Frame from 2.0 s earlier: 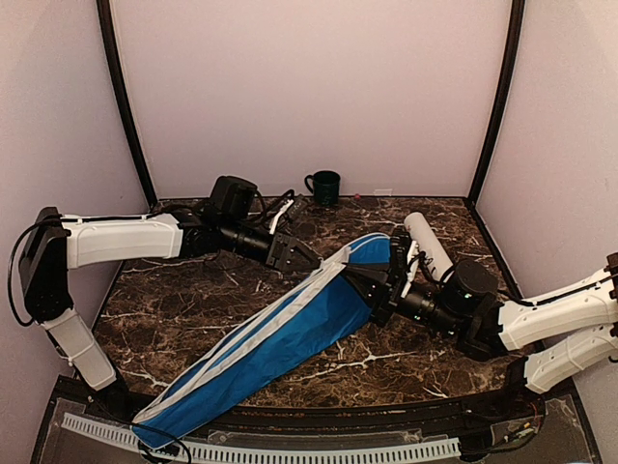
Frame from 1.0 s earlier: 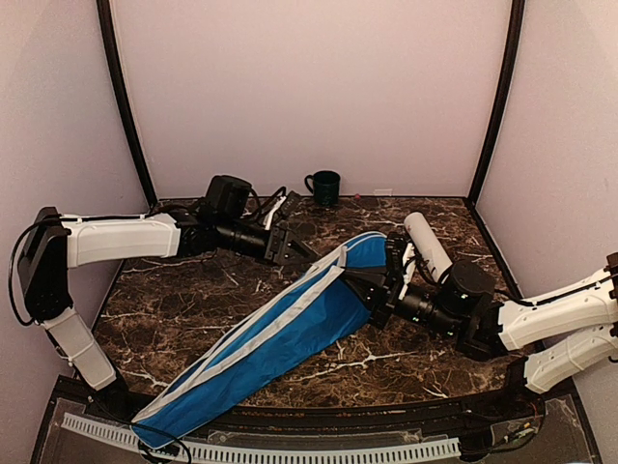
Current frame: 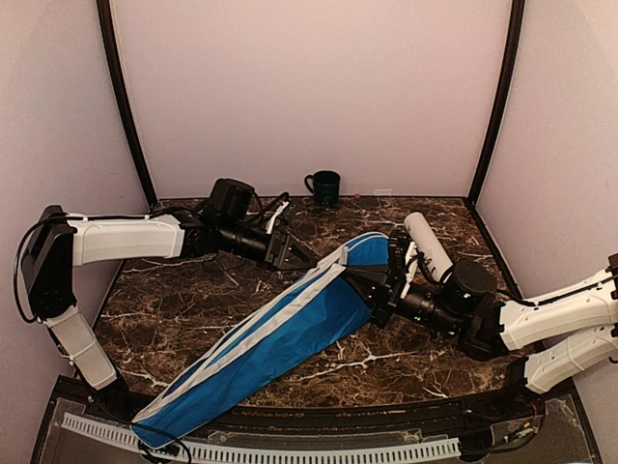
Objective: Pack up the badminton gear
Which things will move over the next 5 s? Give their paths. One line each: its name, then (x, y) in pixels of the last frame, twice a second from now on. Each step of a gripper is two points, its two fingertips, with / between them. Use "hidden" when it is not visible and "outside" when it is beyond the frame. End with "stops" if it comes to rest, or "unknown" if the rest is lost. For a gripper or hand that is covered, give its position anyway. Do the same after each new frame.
blue badminton racket bag: (274, 337) (274, 337) (274, 337) (273, 339) (272, 339) (273, 339) (271, 338) (258, 342) stops
robot's left gripper: (311, 265)/(316, 264) (312, 263)/(314, 263) (312, 263)/(312, 263) (301, 269)/(301, 269) (295, 274)/(296, 274) (284, 284)/(284, 284) (273, 295)/(274, 296) (264, 302)/(265, 302) (273, 301)/(273, 301) (275, 298)/(275, 298) (277, 297)/(277, 297)
robot's right gripper: (340, 272)/(340, 272) (339, 273)/(339, 273) (340, 271)/(340, 271) (356, 268)/(356, 268) (362, 269)/(362, 269) (367, 268)/(367, 268) (373, 264)/(373, 264) (364, 263)/(365, 262) (369, 287)/(388, 273) (387, 266)/(403, 270) (323, 288)/(335, 297)

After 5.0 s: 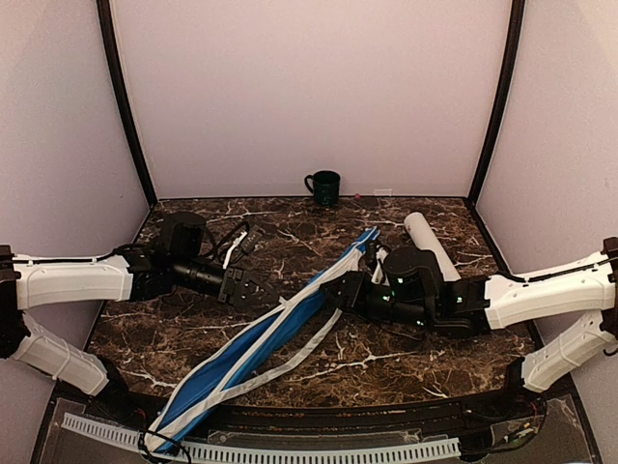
blue badminton racket bag: (259, 345) (259, 345) (260, 340) (288, 313) (307, 292) (314, 285) (317, 283) (320, 280) (321, 280) (326, 272) (342, 259)
robot's left gripper: (277, 297)/(277, 297) (278, 297)/(278, 297) (278, 297)/(278, 297) (271, 301)/(272, 301) (251, 301)/(252, 301) (222, 313)/(223, 313) (206, 323)/(207, 322) (188, 335)/(189, 334) (177, 341)/(179, 341) (181, 333)/(200, 328) (218, 307)/(233, 306)
robot's right gripper: (321, 288)/(333, 297) (303, 287)/(315, 296) (308, 287)/(309, 288) (334, 267)/(334, 268) (352, 249)/(353, 250) (356, 245)/(357, 245) (359, 242)/(360, 242) (362, 236)/(363, 236) (361, 237)/(362, 237) (359, 229)/(360, 229) (384, 214)/(385, 214)

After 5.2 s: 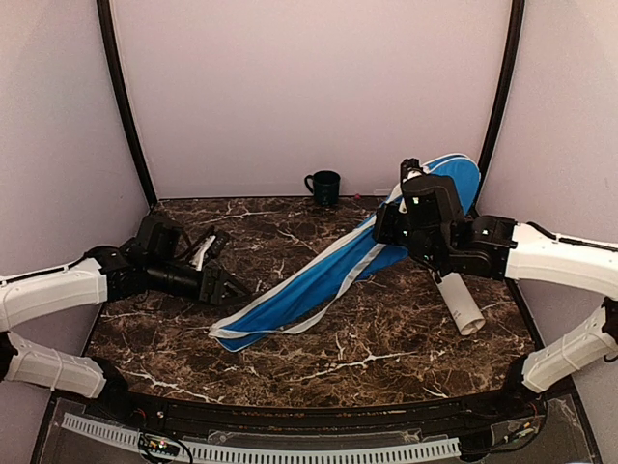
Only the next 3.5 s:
blue badminton racket bag: (348, 255) (319, 269) (306, 297) (323, 300) (338, 304) stops
robot's left gripper: (237, 296)/(251, 296) (259, 299)/(271, 303) (277, 306)/(284, 312) (268, 287)/(285, 293) (236, 241)/(260, 239) (135, 251)/(159, 239) (123, 265)/(151, 258) (122, 253)/(150, 249)
robot's right gripper: (380, 212)/(381, 212) (349, 222)/(350, 222) (350, 242)/(350, 242) (384, 266)/(397, 267) (387, 244)/(415, 246) (467, 226)/(497, 236) (488, 254)/(519, 263) (488, 250)/(519, 259)

